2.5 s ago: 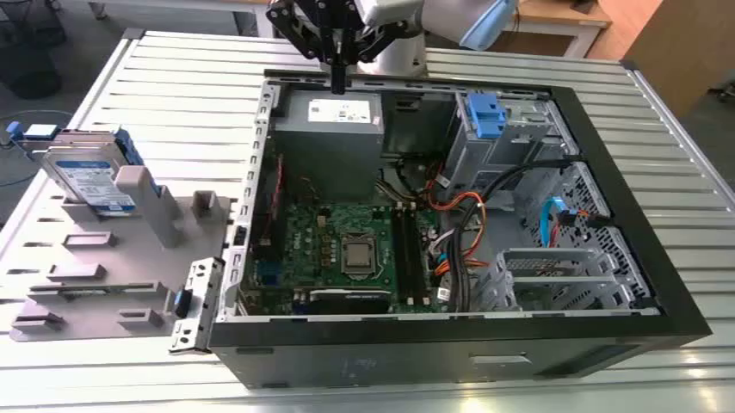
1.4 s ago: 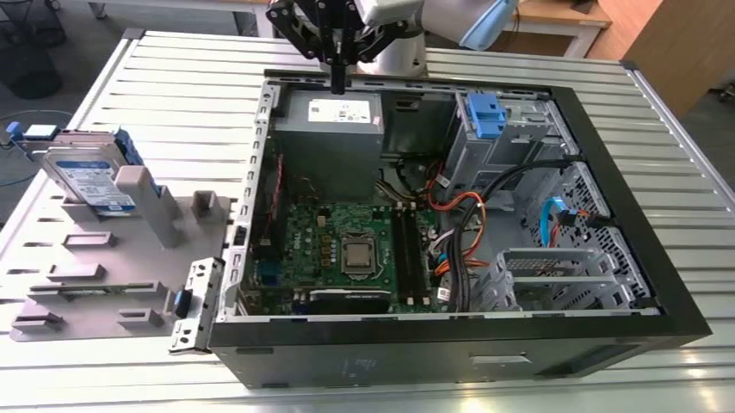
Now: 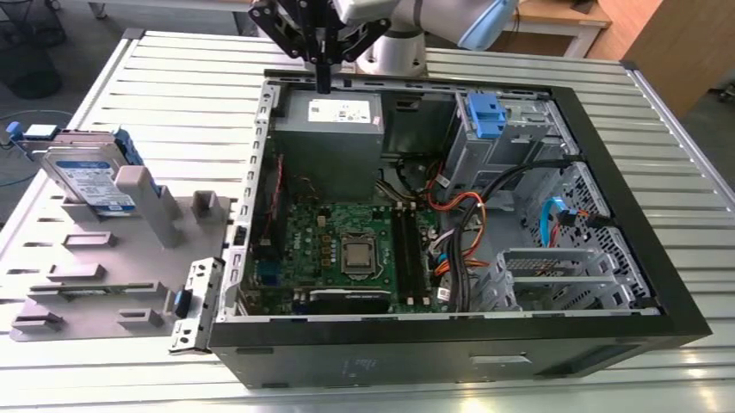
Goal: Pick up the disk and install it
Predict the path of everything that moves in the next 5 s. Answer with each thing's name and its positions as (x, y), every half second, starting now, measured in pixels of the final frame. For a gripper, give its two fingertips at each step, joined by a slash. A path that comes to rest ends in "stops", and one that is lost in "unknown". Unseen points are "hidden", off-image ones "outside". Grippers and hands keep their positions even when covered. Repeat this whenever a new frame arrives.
black two-finger gripper: (320, 93)/(326, 93) (313, 92)/(319, 92) (306, 92)/(313, 92) (297, 92)/(303, 92) (289, 91)/(295, 91) (282, 91)/(288, 91) (277, 91)/(282, 91) (275, 91)/(281, 91) (274, 91)/(280, 91) (269, 91)/(275, 91) (262, 93)/(269, 93)

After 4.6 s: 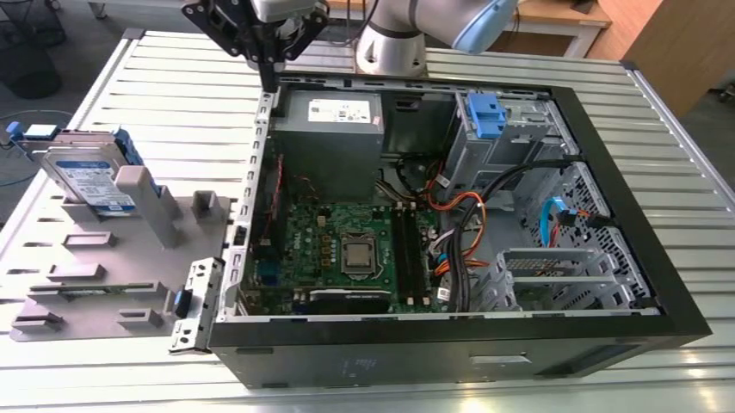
black two-finger gripper: (268, 92)/(273, 92) (261, 93)/(268, 93) (252, 93)/(259, 93) (242, 94)/(249, 94) (232, 94)/(239, 94) (221, 95)/(228, 95) (211, 95)/(218, 95) (200, 95)/(207, 95) (188, 95)/(195, 95) (181, 95)/(188, 95) (180, 95)/(187, 95)

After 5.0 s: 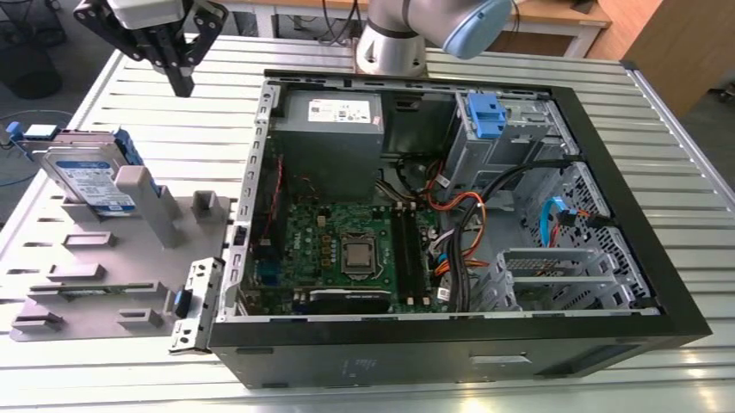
black two-finger gripper: (180, 95)/(187, 95) (171, 96)/(178, 96) (158, 97)/(165, 97) (142, 98)/(149, 98) (127, 98)/(134, 98) (114, 98)/(121, 98) (103, 98)/(110, 98) (93, 99)/(99, 99) stops

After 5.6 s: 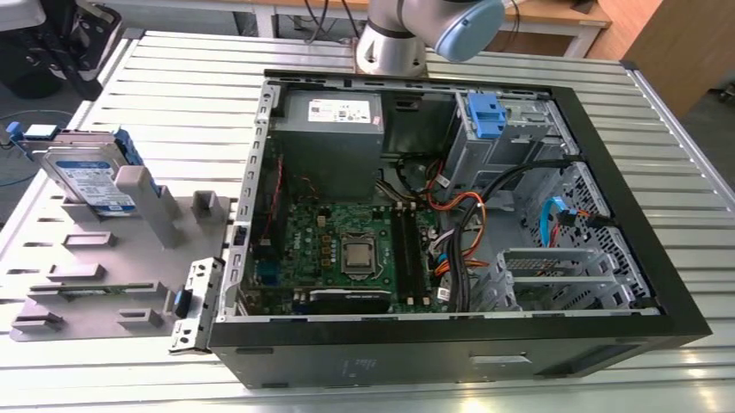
black two-finger gripper: (90, 99)/(95, 99) (84, 102)/(90, 102) (78, 107)/(84, 107) (73, 112)/(79, 112) (71, 117)/(76, 117) (68, 121)/(74, 121) (66, 125)/(72, 125) (64, 129)/(69, 129) stops

